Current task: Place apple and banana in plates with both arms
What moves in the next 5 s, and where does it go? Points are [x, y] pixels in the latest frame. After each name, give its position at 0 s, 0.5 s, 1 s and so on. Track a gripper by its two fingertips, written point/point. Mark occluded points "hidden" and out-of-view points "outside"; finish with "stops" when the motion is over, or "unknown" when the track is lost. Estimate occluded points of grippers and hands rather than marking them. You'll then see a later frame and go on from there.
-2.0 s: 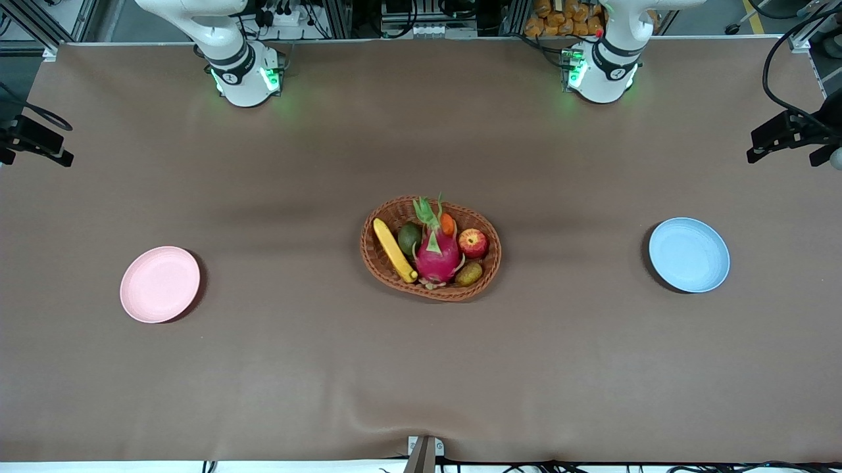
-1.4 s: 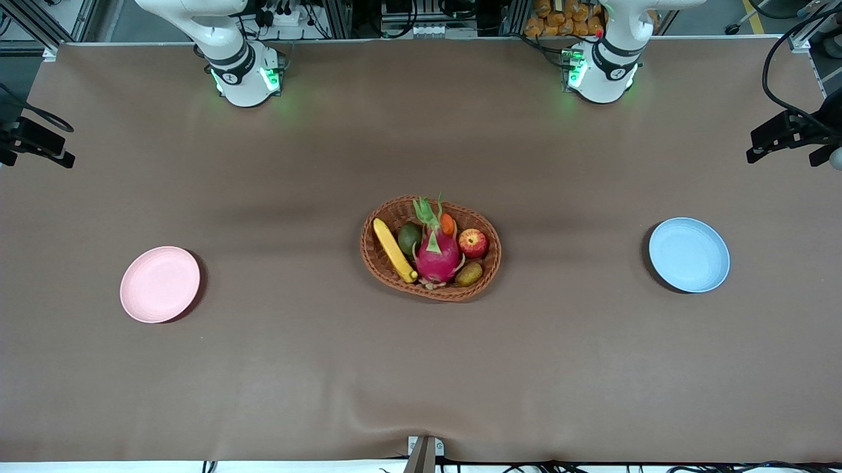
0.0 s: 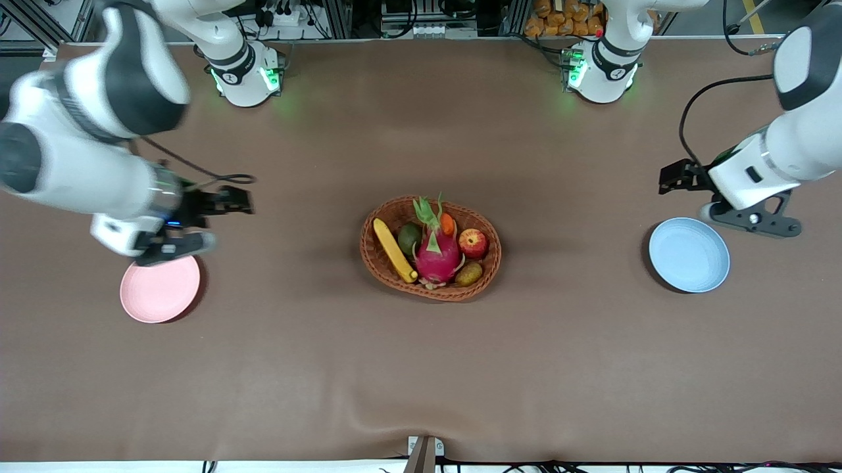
robot's left gripper: [663, 190]/[711, 200] [626, 199]/[671, 214] [604, 205]/[642, 228] [552, 210]/[585, 237] [512, 227]/[542, 253] [473, 227]/[502, 251] [468, 224]/[495, 248] [460, 227]/[486, 250] [460, 228]/[486, 251] [462, 231]/[482, 249] [467, 225]/[487, 243]
robot's right gripper: [204, 223]/[246, 210] [231, 239]/[270, 226] [204, 241]/[244, 230] stops

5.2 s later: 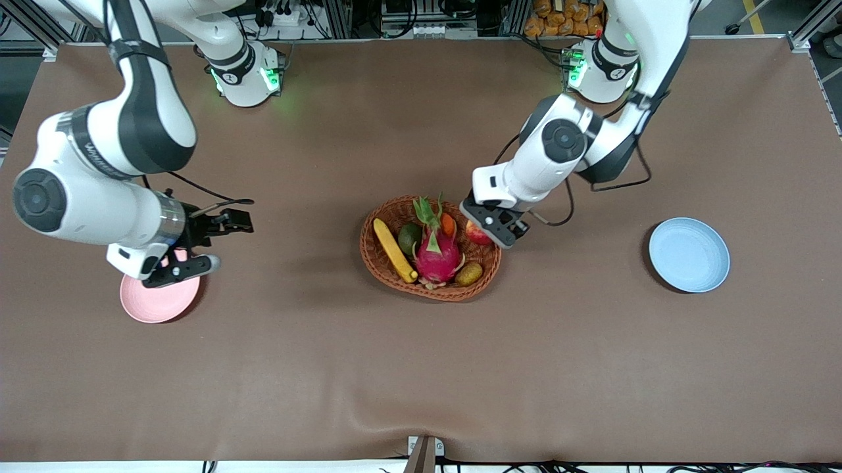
red apple: [479, 233] [545, 248] [611, 250] [675, 248] [683, 246] [690, 247] stops
yellow banana: [393, 251] [393, 251] [393, 251] [393, 251] [393, 251] [394, 251] [398, 252] [386, 258] [340, 267] [221, 283] [153, 278]
robot's left gripper: [473, 217]/[495, 236] [533, 235]/[560, 250] [600, 250]/[628, 261] [665, 241]/[692, 249] [687, 239]/[713, 247] [681, 241]/[706, 249] [684, 240]/[708, 248] [685, 238]/[714, 248] [708, 241]/[743, 253] [738, 242]/[777, 257] [735, 245]/[776, 259]
robot's right gripper: [211, 241]/[250, 228] [298, 254]/[333, 235] [350, 250]/[380, 226] [365, 245]/[390, 222] [371, 245]/[394, 223] [375, 245]/[396, 224] [382, 241]/[392, 230] [362, 240]/[373, 230] [317, 242]/[331, 233] [198, 249]/[215, 245] [134, 242]/[149, 242]

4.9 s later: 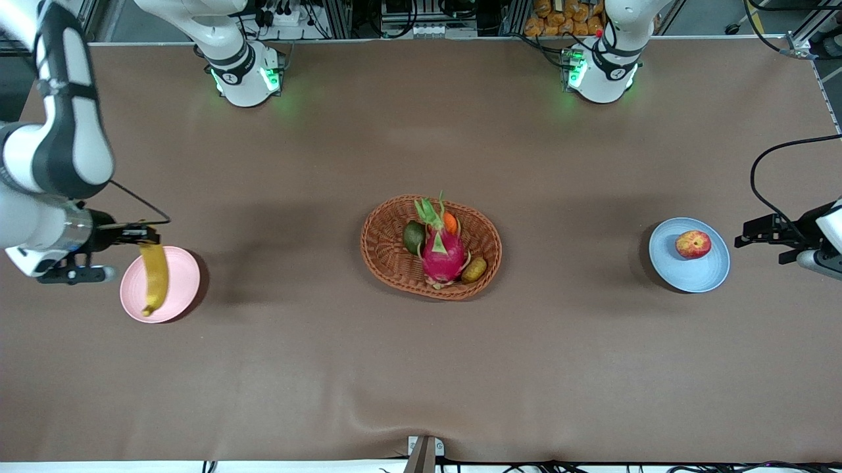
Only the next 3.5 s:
yellow banana: [155, 277] [137, 284] [160, 268] stops
robot's left gripper: [738, 245]/[779, 259] [701, 230]/[746, 241] [730, 196]/[782, 200] [747, 170]/[800, 167] [745, 115]/[802, 110] [726, 154]/[781, 150] [736, 162]/[791, 158] [749, 165]/[803, 159]
robot's right gripper: [140, 240]/[155, 240] [123, 255]/[138, 255] [112, 257]/[145, 255] [96, 213]/[140, 213] [47, 157]/[97, 158] outside/[52, 149] outside/[47, 157] outside/[53, 159]

